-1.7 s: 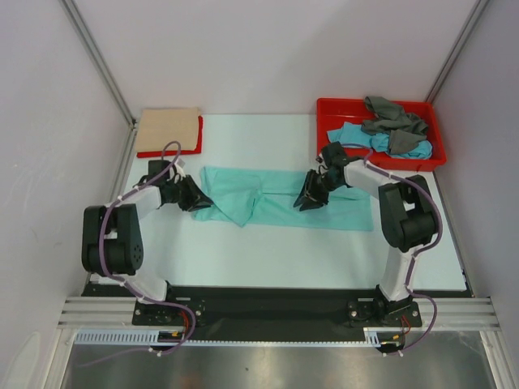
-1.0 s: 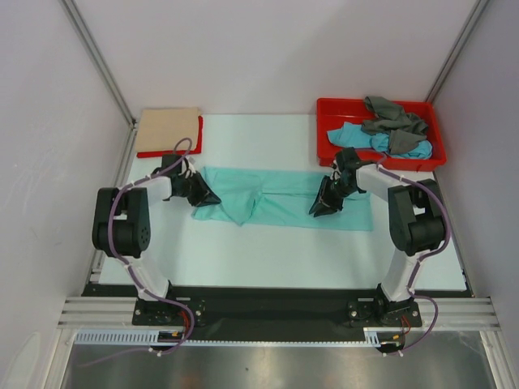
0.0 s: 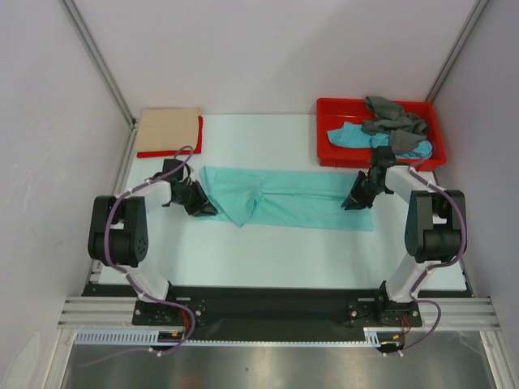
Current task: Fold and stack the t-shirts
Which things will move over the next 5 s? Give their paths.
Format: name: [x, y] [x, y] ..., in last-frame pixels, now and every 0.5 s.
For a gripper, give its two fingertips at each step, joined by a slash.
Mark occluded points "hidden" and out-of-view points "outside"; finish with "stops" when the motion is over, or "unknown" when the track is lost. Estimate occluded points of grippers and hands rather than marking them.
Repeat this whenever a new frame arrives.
robot's left gripper: [215, 213]/[217, 212] [213, 211]/[214, 211] [220, 204]/[220, 204] [221, 189]/[221, 189] [215, 194]/[219, 191] [214, 201]/[224, 192] [216, 209]/[224, 203] [216, 211]/[224, 206] [217, 210]/[226, 204] [217, 211]/[227, 205] [221, 207]/[228, 202]
robot's right gripper: [343, 206]/[345, 208] [348, 211]/[350, 212] [348, 211]/[350, 212] [348, 211]/[350, 212] [348, 210]/[350, 212] [292, 180]/[304, 186] [262, 195]/[263, 197] [251, 196]/[251, 196] [259, 208]/[259, 208] [263, 206]/[270, 208] [259, 197]/[265, 200]

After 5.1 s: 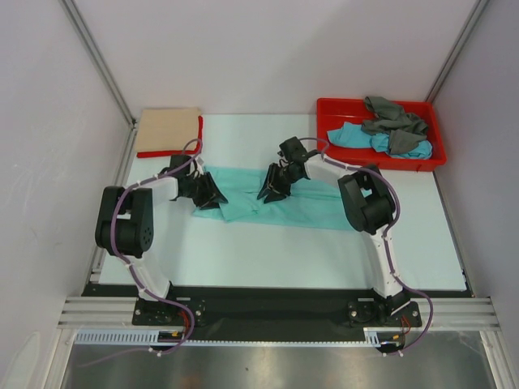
robot's left gripper: [221, 206]/[227, 201] [224, 194]/[225, 194] [220, 192]/[221, 191] [217, 198]/[225, 192] [226, 202]/[226, 202] [222, 199]/[226, 197] [215, 188]/[221, 185] [224, 198]/[228, 196] [209, 190]/[221, 185] [211, 213]/[214, 211] [197, 222]/[205, 215]
robot's right gripper: [259, 199]/[264, 202] [260, 200]/[260, 200] [264, 193]/[264, 193] [261, 194]/[262, 195] [261, 198]/[261, 198] [262, 198]/[262, 199] [267, 198]/[270, 200] [251, 202]/[251, 202] [266, 210]/[267, 210] [310, 199]/[313, 201] [324, 213]/[327, 215]

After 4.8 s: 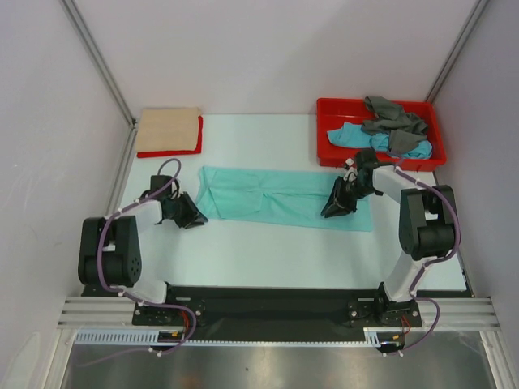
robot's left gripper: [203, 222]/[206, 219] [194, 215]/[204, 206] [206, 203]/[217, 195] [218, 218]/[227, 213] [225, 214]/[226, 214] [229, 188]/[229, 188] [232, 185]/[232, 185] [228, 179]/[228, 179] [228, 175]/[228, 175] [226, 171]/[226, 171] [227, 170]/[227, 170]
robot's right gripper: [322, 214]/[325, 216] [327, 207]/[330, 209] [291, 203]/[297, 206] [266, 202]/[272, 206] [265, 202]/[271, 206] [266, 203]/[272, 207] [259, 195]/[267, 203] [251, 195]/[257, 203] [248, 192]/[254, 201] [250, 197]/[257, 208] [250, 193]/[252, 197]

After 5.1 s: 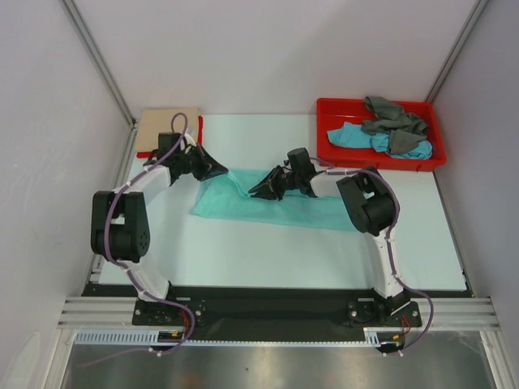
robot's left gripper: [227, 170]/[227, 170] [224, 174]/[224, 174] [220, 199]/[220, 199] [212, 207]/[217, 203] [219, 182]/[220, 181] [222, 184]/[222, 183] [209, 182]/[213, 179] [205, 212]/[205, 212] [189, 218]/[199, 208] [187, 222]/[197, 210] [190, 219]/[194, 213]
robot's right gripper: [250, 192]/[252, 195] [253, 189]/[254, 192] [254, 202]/[256, 204] [256, 205]/[260, 209] [256, 189]/[256, 189] [250, 202]/[250, 202] [261, 200]/[263, 201] [306, 188]/[312, 191] [357, 212]/[371, 223] [361, 224]/[375, 237] [362, 229]/[367, 234]

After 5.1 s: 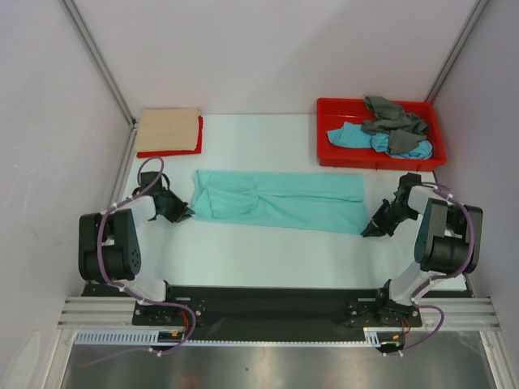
teal t-shirt: [280, 200] [284, 199] [288, 193] [286, 197] [286, 198] [286, 198] [286, 198] [286, 198] [282, 199] [276, 208] [275, 211]
robot's left gripper: [191, 214]/[192, 213] [206, 188]/[206, 188] [229, 150]/[229, 150] [222, 143]/[230, 140] [221, 136]/[234, 133] [267, 245]/[279, 241] [277, 262]/[288, 255] [289, 269]/[295, 264] [281, 266]/[281, 266] [241, 272]/[241, 272] [232, 266]/[238, 264]
robot's right gripper: [363, 234]/[364, 235] [351, 250]/[351, 250] [329, 266]/[329, 266] [283, 271]/[288, 272] [310, 226]/[325, 233] [345, 220]/[357, 230] [343, 231]/[354, 239] [344, 234]/[352, 240] [338, 248]/[338, 248] [311, 275]/[312, 276] [301, 254]/[314, 255]

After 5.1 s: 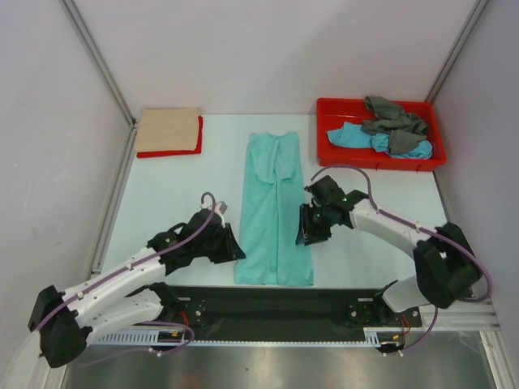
teal t-shirt: [275, 211] [275, 211] [274, 211] [274, 211] [274, 211] [274, 211] [274, 211] [274, 210] [274, 191] [274, 183] [275, 182]
robot's left gripper: [241, 256]/[244, 256] [261, 259]/[261, 259] [268, 269]/[268, 269] [272, 269]/[272, 269] [231, 274]/[244, 271] [233, 278]/[245, 275] [238, 279]/[243, 277] [241, 279]/[241, 279] [254, 210]/[254, 210] [253, 192]/[253, 192] [252, 185]/[252, 185]
robot's right gripper: [297, 243]/[304, 243] [282, 231]/[282, 231] [276, 232]/[276, 232] [276, 232]/[276, 232] [300, 245]/[311, 247] [313, 273]/[323, 277] [306, 277]/[313, 281] [308, 279]/[308, 279] [297, 209]/[297, 209] [301, 192]/[301, 192] [301, 187]/[301, 187]

